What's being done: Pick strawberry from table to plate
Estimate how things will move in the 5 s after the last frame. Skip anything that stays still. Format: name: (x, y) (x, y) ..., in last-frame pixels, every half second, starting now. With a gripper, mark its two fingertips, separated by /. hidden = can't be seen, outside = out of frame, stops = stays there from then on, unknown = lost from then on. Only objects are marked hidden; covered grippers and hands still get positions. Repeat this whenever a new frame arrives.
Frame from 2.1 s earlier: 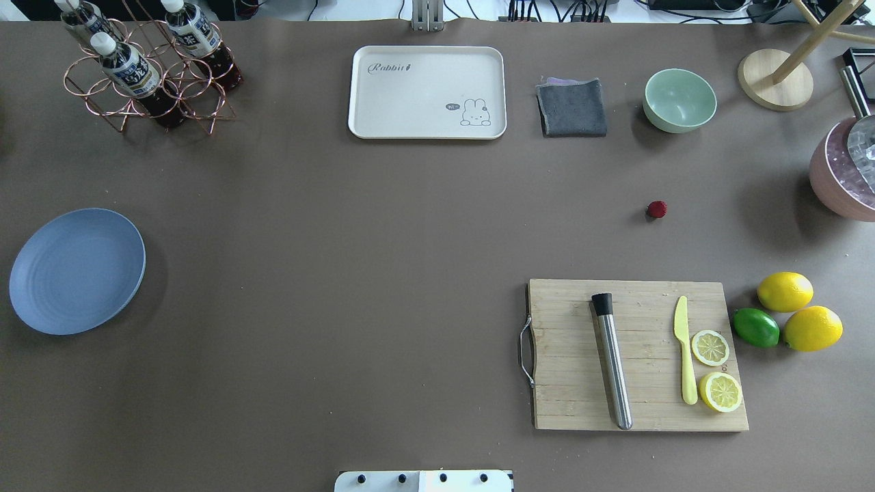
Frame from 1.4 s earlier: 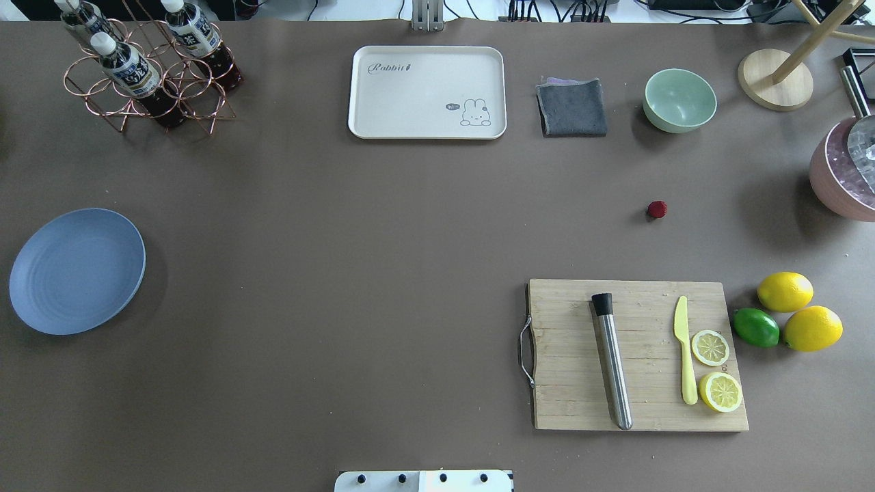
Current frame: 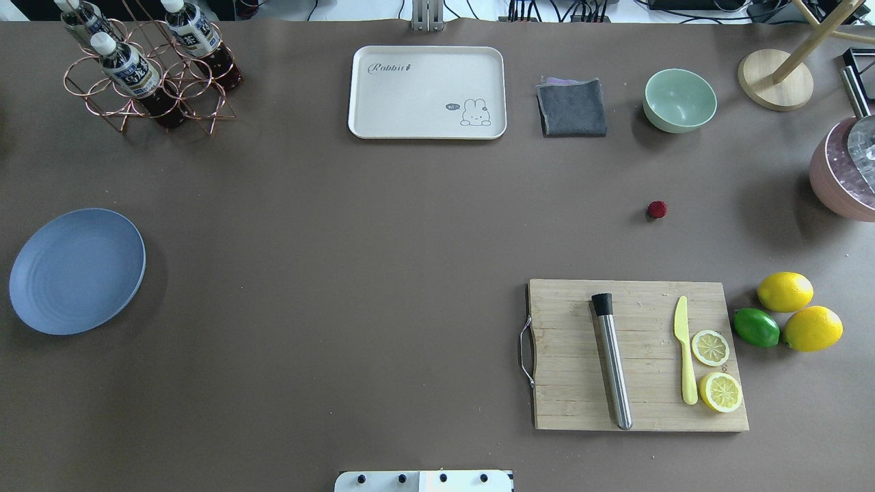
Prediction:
blue plate: (78, 271) (78, 271) (78, 271) (78, 271) (78, 271) (79, 272) (84, 267) (118, 238) (234, 226) (356, 254) (412, 279)
robot's left gripper: outside outside outside outside/(21, 246) outside/(30, 260) (10, 264)/(40, 266) (33, 268)/(41, 268) (56, 233)/(59, 233) (172, 225)/(174, 224) (293, 254)/(295, 253) (347, 278)/(350, 277)
robot's right gripper: outside outside outside outside outside outside outside outside (859, 198)/outside (766, 191)/(813, 183) (718, 202)/(765, 194)

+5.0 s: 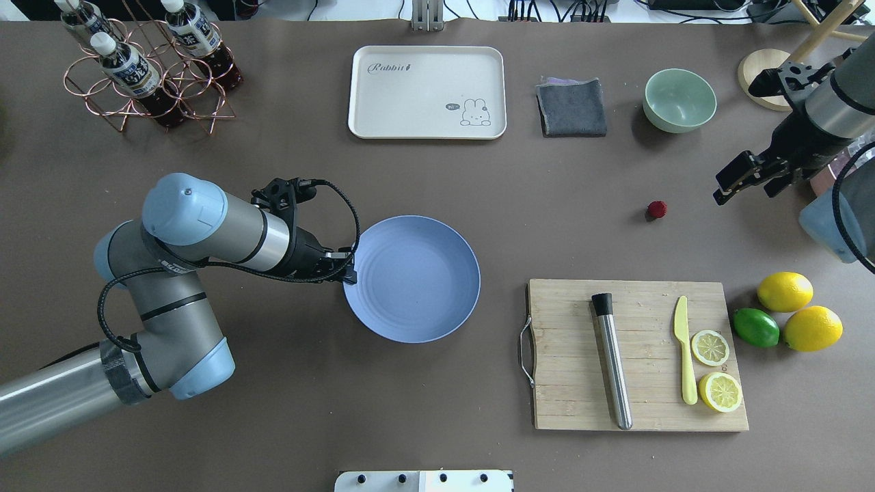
red strawberry: (656, 210) (656, 210) (656, 210) (656, 210) (656, 210) (628, 202) (577, 188) (477, 224) (423, 277) stops
robot's left gripper: (347, 278)/(350, 277) (354, 281)/(356, 281) (353, 282)/(356, 281) (333, 281)/(370, 273) (330, 277)/(368, 269) (327, 268)/(364, 260) (287, 245)/(322, 235) (163, 195)/(198, 189) (97, 168)/(133, 165) (90, 166)/(127, 162) (80, 174)/(118, 171)
robot's right gripper: (718, 202)/(765, 194) (671, 207)/(717, 200) (642, 203)/(684, 194) (638, 209)/(677, 200) (641, 211)/(670, 204) (642, 206)/(656, 203) (570, 184)/(585, 182) (466, 225)/(482, 226) (412, 277)/(430, 278) stops

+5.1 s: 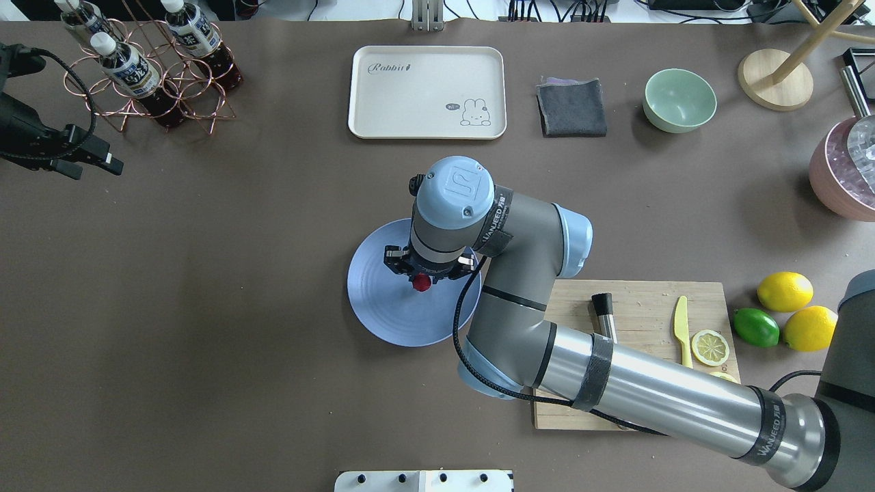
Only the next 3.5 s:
robot's left gripper: (77, 175)/(116, 171) (32, 158)/(72, 155) outside outside outside outside outside outside
robot's right gripper: (416, 260)/(450, 265) (530, 185)/(580, 192) (701, 154)/(750, 150) outside outside outside stops

